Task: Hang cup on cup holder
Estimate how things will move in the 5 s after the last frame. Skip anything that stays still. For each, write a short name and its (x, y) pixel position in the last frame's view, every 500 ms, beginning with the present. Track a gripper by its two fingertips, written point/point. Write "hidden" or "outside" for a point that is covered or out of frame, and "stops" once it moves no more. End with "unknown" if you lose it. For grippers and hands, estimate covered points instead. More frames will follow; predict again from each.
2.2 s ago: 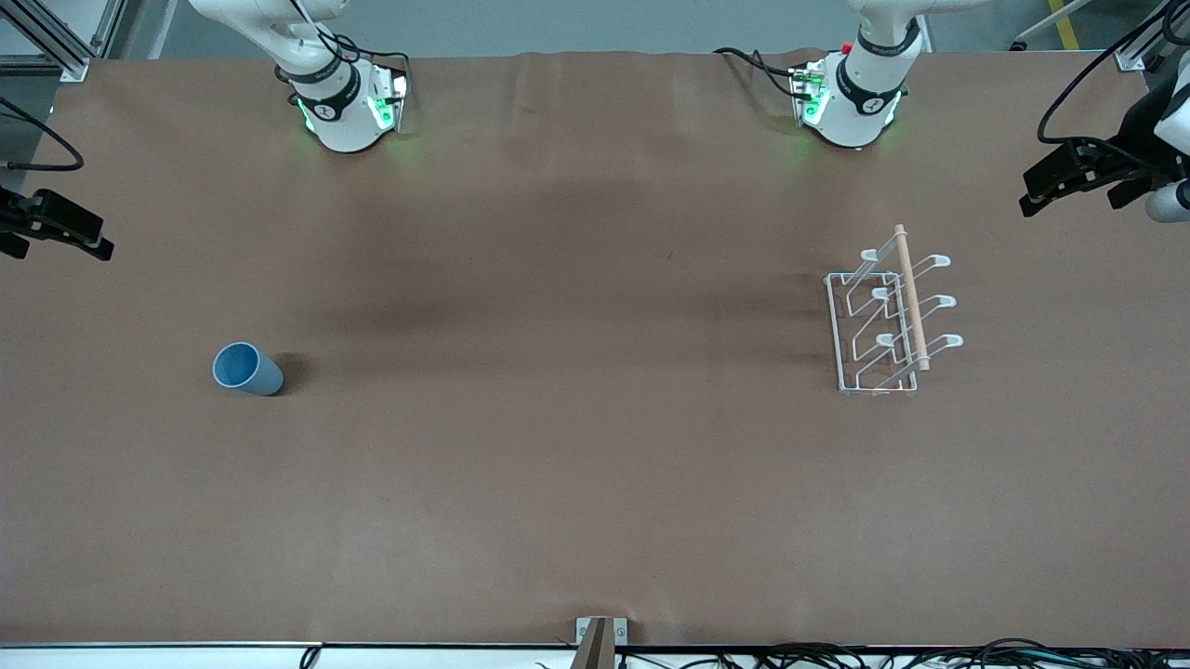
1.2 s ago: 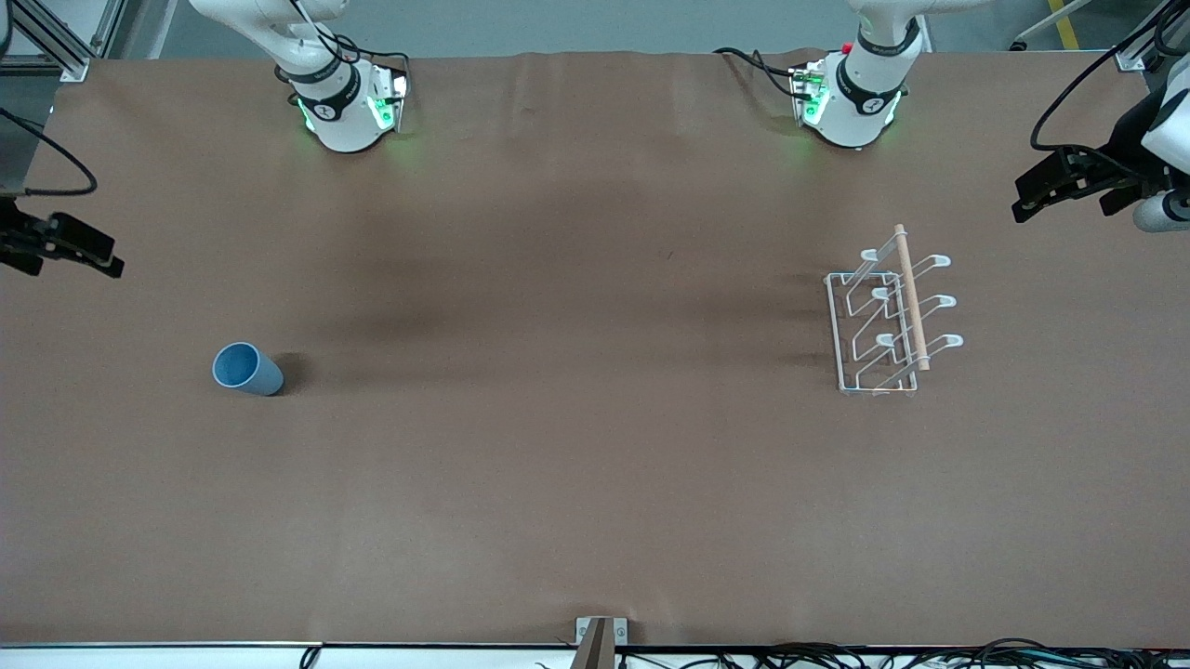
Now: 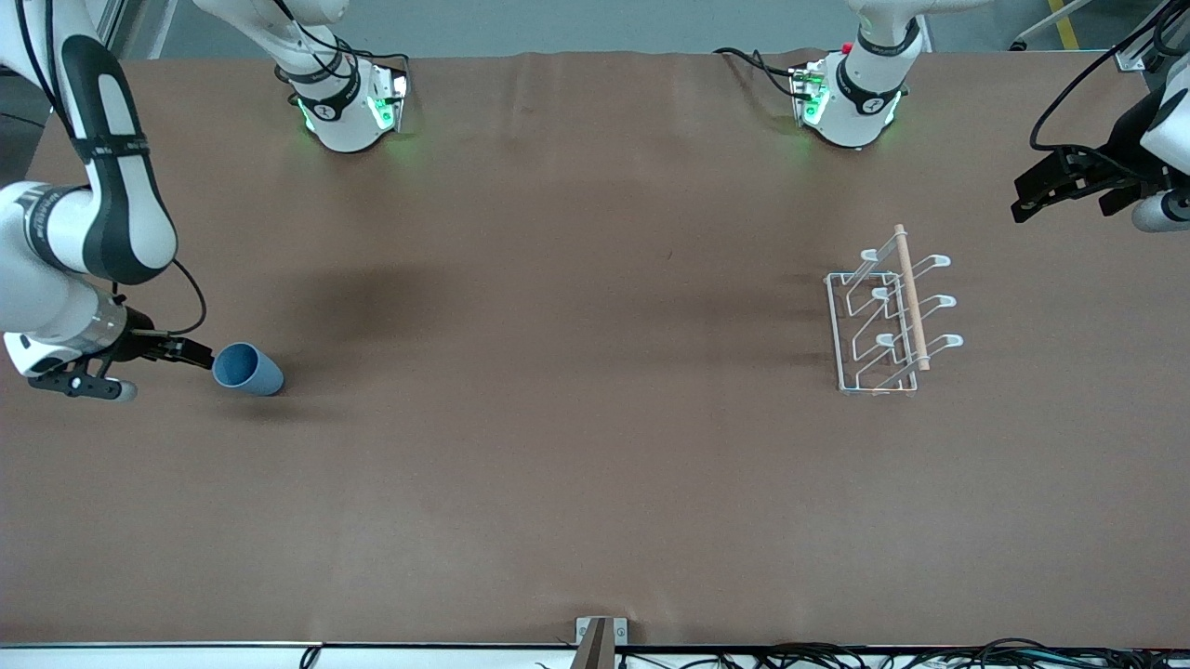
blue cup: (247, 370) (247, 370) (242, 371) (228, 374) (308, 362) (428, 340) (523, 317) (563, 296) (577, 283) (587, 279) (618, 280)
robot's left gripper: (1017, 216)/(1098, 210) (1013, 216)/(1094, 210) (1009, 218)/(1089, 212) (1010, 218)/(1091, 212) (975, 222)/(1056, 221) (802, 220)/(876, 242) (638, 201)/(698, 246) (601, 215)/(639, 273) (581, 242)/(607, 300) (582, 261)/(601, 309) (624, 266)/(640, 308)
robot's right gripper: (154, 354)/(205, 362) (184, 364)/(227, 371) (214, 365)/(219, 366) (191, 369)/(194, 369) (270, 357)/(273, 357) (410, 338)/(412, 338) (502, 319)/(503, 319) (541, 300)/(541, 300) (552, 286)/(552, 286) (560, 279)/(561, 278) (570, 273)/(572, 271)

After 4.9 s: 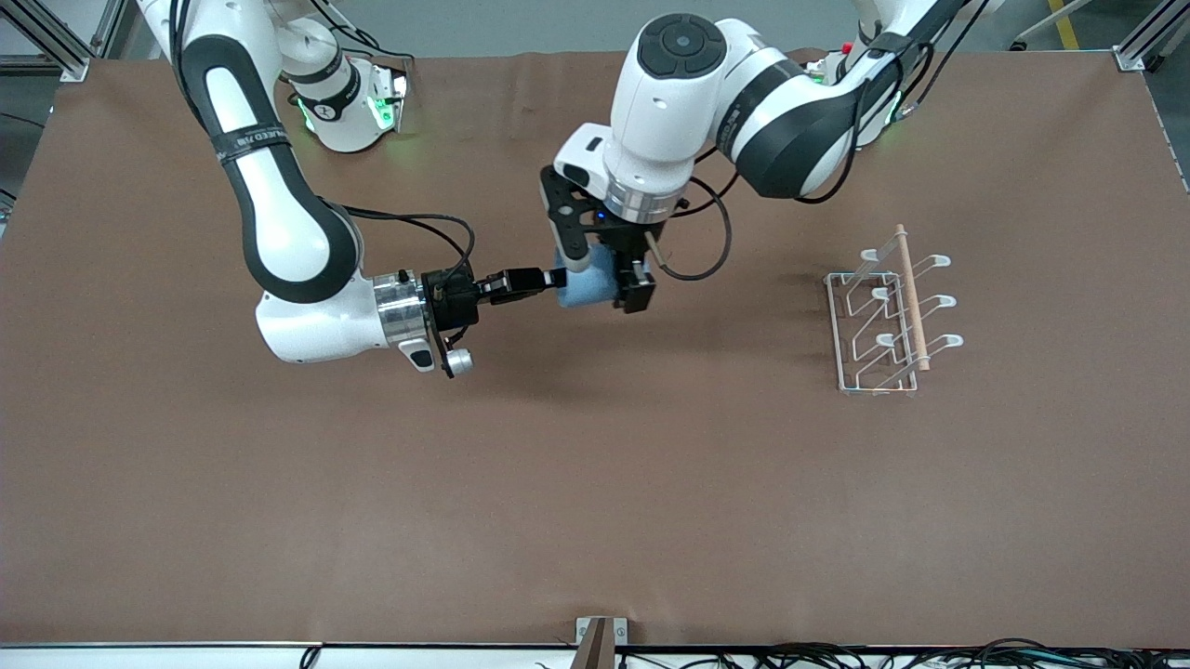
blue cup: (595, 277) (753, 296) (928, 322) (978, 322) (943, 317) (913, 325) (910, 328) (891, 338) (867, 346) stops
robot's left gripper: (604, 264)/(620, 307) (753, 271)/(778, 312) (943, 296)/(958, 345) (988, 300)/(996, 348) (955, 292)/(964, 337) (931, 302)/(940, 344) (928, 308)/(941, 348) (913, 312)/(937, 360) (896, 360)/(942, 403) (855, 341)/(923, 365) (894, 314)/(980, 321)
robot's right gripper: (570, 274)/(571, 273) (524, 297)/(533, 290) (346, 337)/(377, 330) (171, 322)/(222, 316) (18, 301)/(94, 297) outside/(47, 261) outside/(54, 230) outside/(70, 243) outside/(72, 241) (5, 237)/(85, 239) (2, 238)/(82, 241)

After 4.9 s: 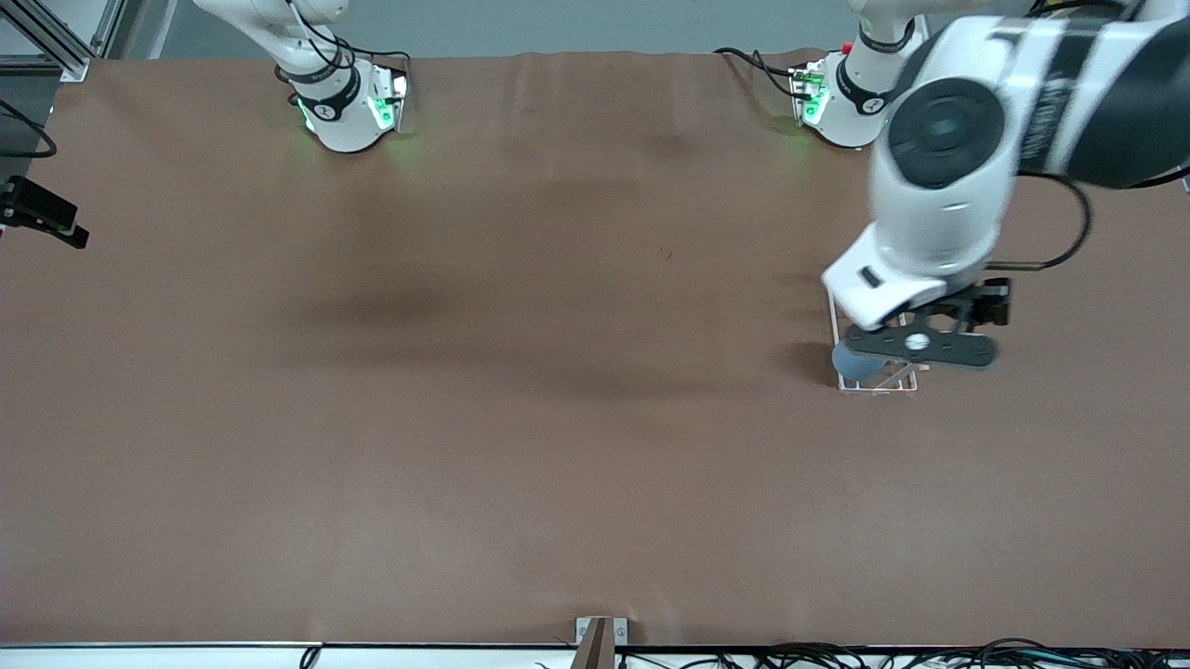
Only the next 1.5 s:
robot's left gripper: (882, 317)/(967, 326) (956, 267)/(1044, 264) (1007, 216)/(1090, 212) (1001, 206)/(1083, 203)

